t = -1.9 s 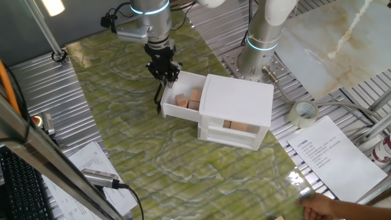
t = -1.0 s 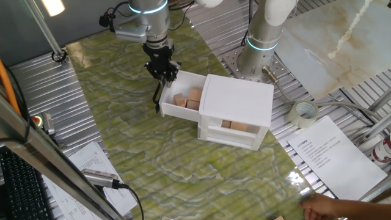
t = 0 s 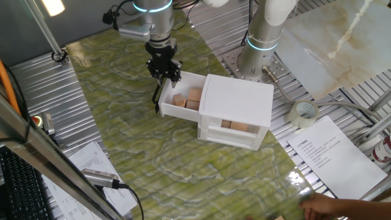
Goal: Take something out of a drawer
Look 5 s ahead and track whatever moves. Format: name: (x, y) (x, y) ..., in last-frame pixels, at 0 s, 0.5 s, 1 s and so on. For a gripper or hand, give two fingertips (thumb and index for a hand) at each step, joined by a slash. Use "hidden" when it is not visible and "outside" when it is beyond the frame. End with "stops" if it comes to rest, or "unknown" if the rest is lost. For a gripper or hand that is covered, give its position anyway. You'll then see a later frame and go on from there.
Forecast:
black robot gripper: (159, 84)/(173, 87) (164, 84)/(179, 87) (169, 85)/(184, 87) (172, 86)/(186, 87) (172, 89)/(185, 88) (168, 92)/(182, 92) (167, 94)/(182, 93) (167, 97)/(183, 96) (168, 98)/(186, 97) (168, 100)/(187, 99) (169, 101)/(188, 100)

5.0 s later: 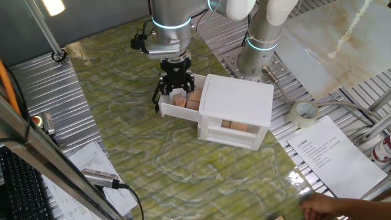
small wooden cube: (178, 99) (178, 99) (178, 99) (175, 95) (168, 89) (169, 89) (173, 90) (175, 90) stops
black robot gripper: (169, 101)/(188, 100) (173, 101)/(185, 100) (172, 100)/(184, 100) (170, 95)/(181, 95) (162, 89)/(174, 89) (163, 89)/(175, 90) (168, 89)/(180, 90) (170, 89)/(181, 91) stops

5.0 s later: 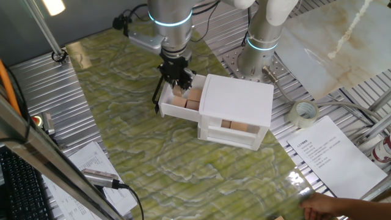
small wooden cube: (178, 91) (173, 90) (170, 94) (169, 96) (168, 99) (165, 108) (162, 118) (159, 125) stops
black robot gripper: (172, 88)/(182, 94) (168, 87)/(177, 94) (165, 90)/(174, 97) (164, 92)/(172, 99) (163, 96)/(172, 102) (160, 105)/(170, 111) (158, 110)/(170, 116) (160, 99)/(176, 107) (165, 84)/(179, 92) (166, 86)/(176, 92) (167, 87)/(176, 92)

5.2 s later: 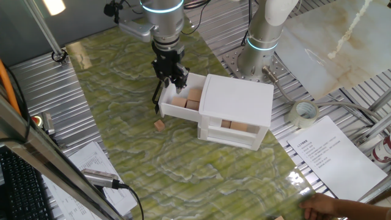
black robot gripper: (166, 87)/(178, 92) (170, 88)/(183, 92) (171, 88)/(184, 92) (176, 90)/(189, 94) (173, 94)/(189, 98) (170, 96)/(187, 101) (168, 97)/(185, 103) stops
human hand on the left: outside outside outside (282, 219)/(276, 212) (280, 219)/(275, 215) (278, 219)/(273, 216) (276, 219)/(272, 217) (275, 219)/(270, 217) outside outside outside

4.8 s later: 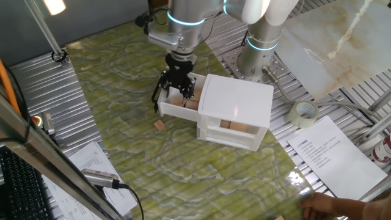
pale wooden block: (279, 219) (279, 219) (279, 219) (279, 219) (279, 219) (279, 219) (279, 219) (279, 219) (279, 219) (287, 218) (289, 217)
human hand on the right: (299, 204)/(306, 217) (299, 204)/(306, 217) (299, 204)/(306, 217) (299, 203)/(304, 216) (298, 202)/(302, 214) (298, 201)/(301, 213) (298, 201)/(301, 213) (298, 201)/(301, 213) (298, 201)/(300, 213) (295, 212)/(289, 213) (295, 218)/(282, 212)

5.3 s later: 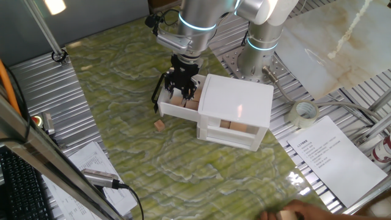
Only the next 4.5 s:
pale wooden block: (288, 216) (283, 217) (281, 218) (280, 218) (279, 218) (279, 218) (279, 218) (277, 218) (280, 217) (282, 217)
human hand on the right: (297, 218)/(281, 211) (289, 218)/(276, 212) (286, 218)/(274, 212) (285, 218)/(273, 212) (285, 218)/(272, 212) (285, 218)/(272, 212) (285, 218)/(272, 213) (284, 218)/(272, 213) (288, 217)/(275, 211) (291, 217)/(278, 210)
human hand on the left: (279, 216)/(271, 213) (276, 218)/(269, 214) stops

